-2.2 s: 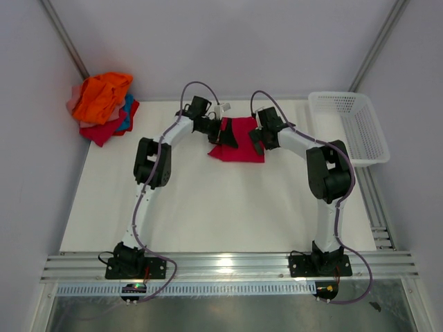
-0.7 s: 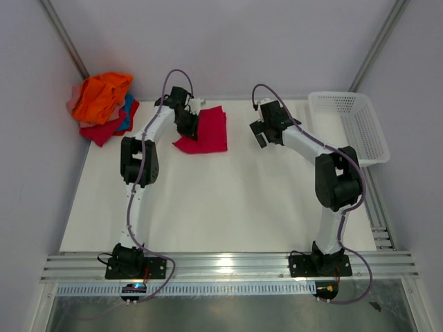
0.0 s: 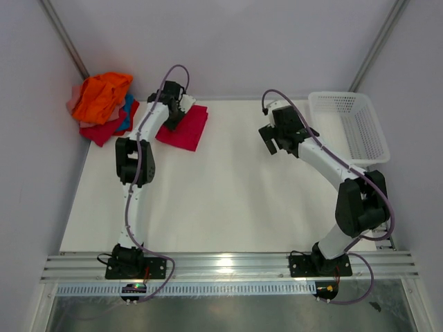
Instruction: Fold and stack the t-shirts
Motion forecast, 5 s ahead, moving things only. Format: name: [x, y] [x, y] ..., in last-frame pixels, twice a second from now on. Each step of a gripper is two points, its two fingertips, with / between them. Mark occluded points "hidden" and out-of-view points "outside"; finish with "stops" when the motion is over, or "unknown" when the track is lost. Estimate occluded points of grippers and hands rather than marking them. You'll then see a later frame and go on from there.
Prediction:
folded crimson t-shirt: [183, 127] [160, 118] [136, 97] [112, 90] [98, 90] [96, 93] [103, 96] [120, 98] [123, 99] [112, 96] [102, 96]
robot's left gripper: [171, 129]/[171, 130] [147, 117]/[148, 117] [130, 93]/[131, 94] [93, 89]/[94, 90] [85, 93]/[86, 93] [85, 100]/[86, 100] [79, 105]/[101, 108] [103, 85]/[125, 91] [97, 90]/[119, 96] [94, 98]/[94, 98] [77, 104]/[78, 104]
robot's right gripper: [275, 146]/[296, 134] [275, 153]/[296, 142] [276, 156]/[296, 145] [275, 160]/[295, 149] [273, 163]/[293, 152] [274, 166]/[293, 155] [273, 167]/[293, 156] stops

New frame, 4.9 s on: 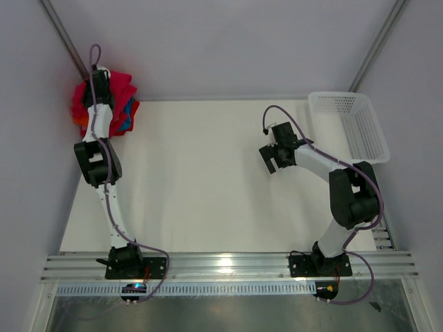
robot's left gripper: [81, 102]/[82, 102] [74, 113]/[75, 113] [71, 108]/[92, 111] [78, 100]/[100, 103] [77, 100]/[99, 103] [70, 101]/[92, 104] [61, 105]/[84, 106] [51, 94]/[76, 93] [73, 89]/[98, 87] [105, 88]/[126, 85] [102, 88]/[123, 84]

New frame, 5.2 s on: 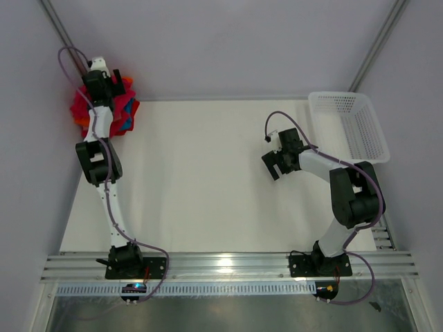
robot's left gripper: [98, 89]/[119, 85] [93, 90]/[114, 86] [90, 76]/[112, 74] [109, 80]/[130, 80] [160, 95]/[181, 100] [139, 122]/[163, 127] [135, 139]/[160, 142] [140, 148]/[163, 150] [144, 154]/[166, 156] [146, 161]/[168, 164] [140, 164]/[162, 165]
robot's right gripper: [274, 175]/[292, 164] [274, 175]/[292, 165] [273, 176]/[291, 165] [271, 175]/[289, 164] [273, 161]/[293, 150] [288, 139]/[313, 132] [317, 136]/[346, 138] [312, 158]/[338, 161] [304, 164]/[328, 166] [292, 164]/[316, 163] [289, 166]/[312, 163]

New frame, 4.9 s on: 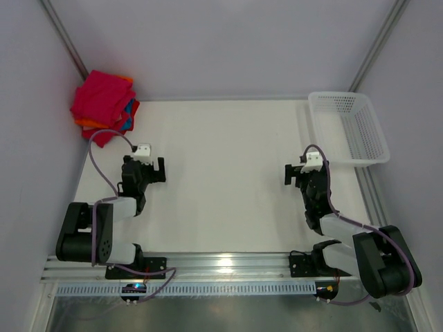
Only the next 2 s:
robot's right gripper: [289, 166]/[313, 163] [289, 166]/[314, 161] [292, 168]/[316, 165] [297, 168]/[321, 167] [300, 169]/[324, 170]

